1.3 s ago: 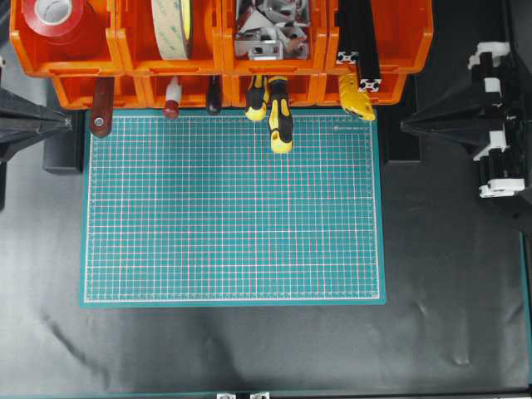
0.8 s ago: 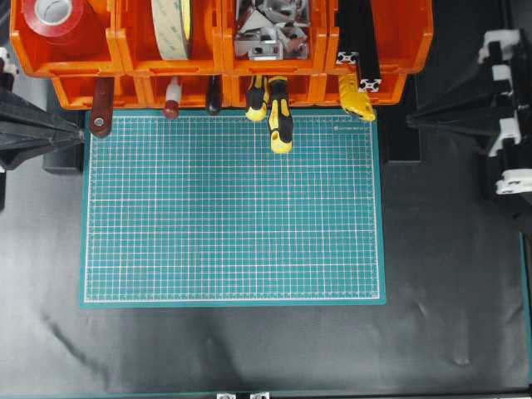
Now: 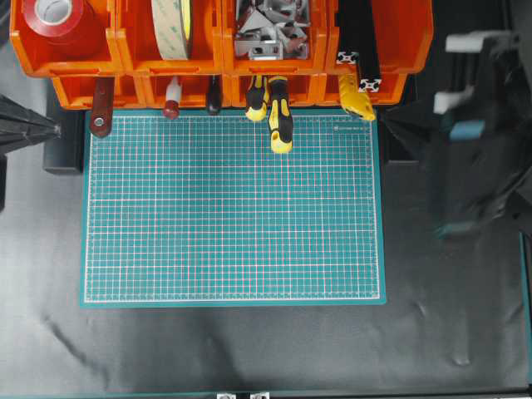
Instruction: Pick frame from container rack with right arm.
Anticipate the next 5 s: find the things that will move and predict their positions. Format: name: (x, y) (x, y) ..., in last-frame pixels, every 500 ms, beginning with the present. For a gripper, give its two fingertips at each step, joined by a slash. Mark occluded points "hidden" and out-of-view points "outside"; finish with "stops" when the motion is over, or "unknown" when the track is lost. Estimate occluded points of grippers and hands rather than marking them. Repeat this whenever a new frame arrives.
black aluminium extrusion frame: (365, 35) (365, 35) (365, 35) (365, 35) (365, 35) (373, 42) (376, 71) (344, 166) (298, 235) (258, 234) (242, 209)
robot's left gripper: (42, 112)/(41, 119) (32, 112)/(31, 119) (32, 108)/(31, 115) (32, 106)/(31, 113) (32, 106)/(31, 113) (31, 105)/(30, 113) (31, 105)/(30, 112) (16, 100)/(14, 108) outside stops
robot's right gripper: (383, 126)/(383, 115) (376, 120)/(378, 111) (371, 144)/(377, 89) (359, 110)/(364, 56) (357, 104)/(365, 55) (359, 89)/(364, 68) (372, 116)/(382, 99) (361, 280)/(370, 272) (324, 337)/(319, 330) (275, 259)/(264, 249) (250, 223)/(238, 212)

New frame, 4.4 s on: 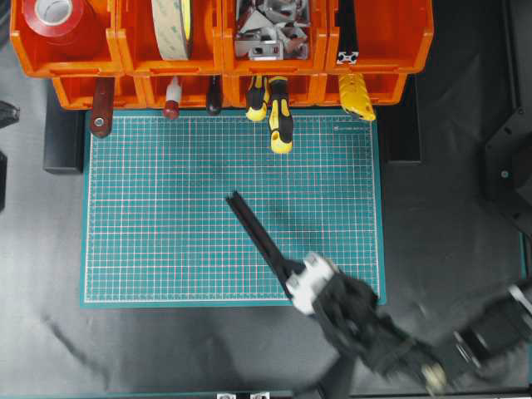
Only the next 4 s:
black aluminium extrusion frame: (260, 238) (245, 213) (236, 200) (238, 202) (241, 204) stops
robot's right gripper: (280, 271)/(269, 261) (250, 223)/(239, 211) (250, 233)/(238, 222) (255, 237)/(243, 225) (270, 253)/(242, 218) (273, 273)/(260, 223) (278, 273)/(279, 212) (306, 260)/(303, 193) (325, 250)/(321, 181)

